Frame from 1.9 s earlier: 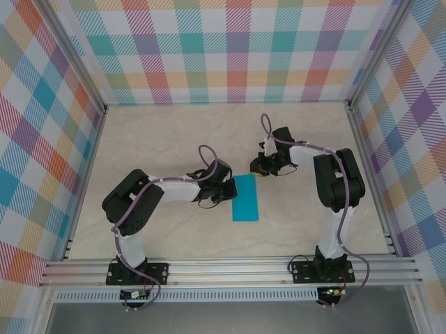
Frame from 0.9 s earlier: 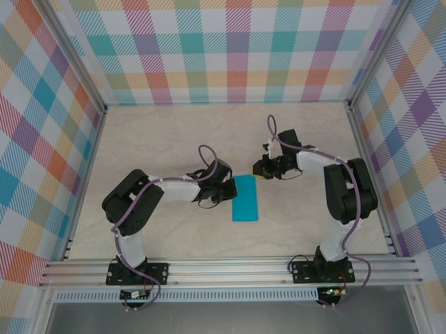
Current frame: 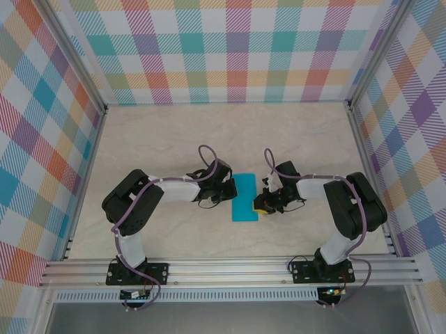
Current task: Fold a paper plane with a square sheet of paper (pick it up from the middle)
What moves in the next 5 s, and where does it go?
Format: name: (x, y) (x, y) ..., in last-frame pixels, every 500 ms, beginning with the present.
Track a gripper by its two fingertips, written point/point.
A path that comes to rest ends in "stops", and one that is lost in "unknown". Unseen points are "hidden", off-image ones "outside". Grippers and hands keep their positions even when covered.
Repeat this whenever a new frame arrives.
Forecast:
robot's left gripper: (235, 194)/(235, 194) (235, 194)/(235, 194) (235, 194)/(235, 194) (235, 194)/(235, 194) (235, 194)/(235, 194) (230, 196)/(234, 195) (221, 197)/(233, 193) (225, 201)/(237, 196) (227, 202)/(239, 197) stops
robot's right gripper: (252, 210)/(254, 210) (252, 211)/(254, 212) (256, 217)/(257, 218) (250, 183)/(251, 183) (251, 178)/(251, 178) (252, 174)/(255, 175) (253, 200)/(257, 202) (253, 202)/(256, 204) stops

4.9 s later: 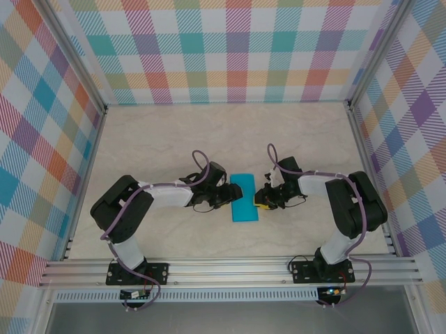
teal folded paper: (244, 198) (244, 197) (244, 197) (244, 195) (236, 190) (221, 185) (224, 197) stops
robot's left gripper: (230, 202)/(241, 197) (232, 201)/(242, 197) (236, 199)/(242, 196) (241, 195)/(241, 194) (229, 180)/(229, 180) (227, 186)/(227, 185) (225, 194)/(225, 194) stops
robot's right gripper: (253, 204)/(256, 205) (254, 204)/(256, 206) (254, 204)/(257, 205) (257, 193)/(265, 196) (261, 196)/(270, 199) (262, 195)/(271, 198) (246, 208)/(257, 207) (219, 221)/(233, 212) (216, 215)/(227, 208) (220, 212)/(226, 209) (222, 213)/(227, 209)

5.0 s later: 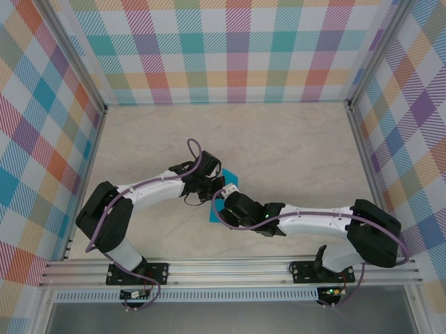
robot's left gripper: (225, 194)/(225, 194) (225, 194)/(225, 194) (222, 195)/(227, 193) (211, 189)/(225, 185) (204, 196)/(212, 194) (205, 198)/(211, 196) (207, 198)/(213, 196) (209, 198)/(214, 196) (214, 198)/(218, 197) (219, 198)/(222, 197) (221, 201)/(223, 199)
robot's right gripper: (222, 213)/(227, 209) (224, 213)/(227, 211) (227, 212)/(228, 211) (228, 209)/(229, 208) (233, 209)/(234, 208) (233, 206)/(234, 206) (232, 204)/(234, 203) (232, 204)/(234, 203) (233, 204)/(235, 204) (234, 204)/(235, 204) (231, 202)/(235, 201)

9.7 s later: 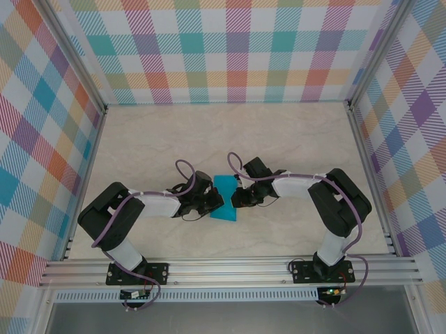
robot's right gripper: (233, 204)/(236, 204) (231, 200)/(233, 200) (228, 212)/(229, 212) (228, 214)/(230, 215) (229, 216)/(232, 217) (230, 219)/(231, 219) (233, 222)/(234, 222) (236, 225)/(237, 226) (230, 215)/(231, 216) stops

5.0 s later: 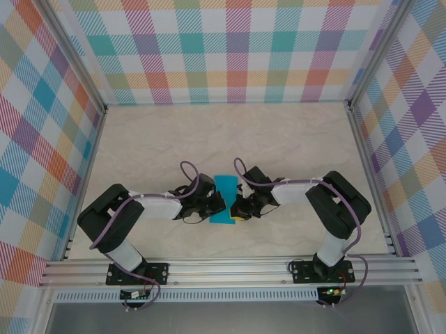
robot's left gripper: (224, 207)/(225, 207) (220, 203)/(220, 203) (211, 197)/(211, 197) (213, 191)/(213, 191) (219, 203)/(219, 203) stops
robot's right gripper: (231, 218)/(231, 218) (231, 218)/(231, 218) (231, 218)/(231, 218) (231, 218)/(231, 218) (231, 218)/(231, 218) (226, 208)/(226, 208) (224, 212)/(225, 213) (223, 211)/(224, 211) (225, 213)/(226, 213) (230, 219)/(232, 220) (232, 222)/(234, 223)

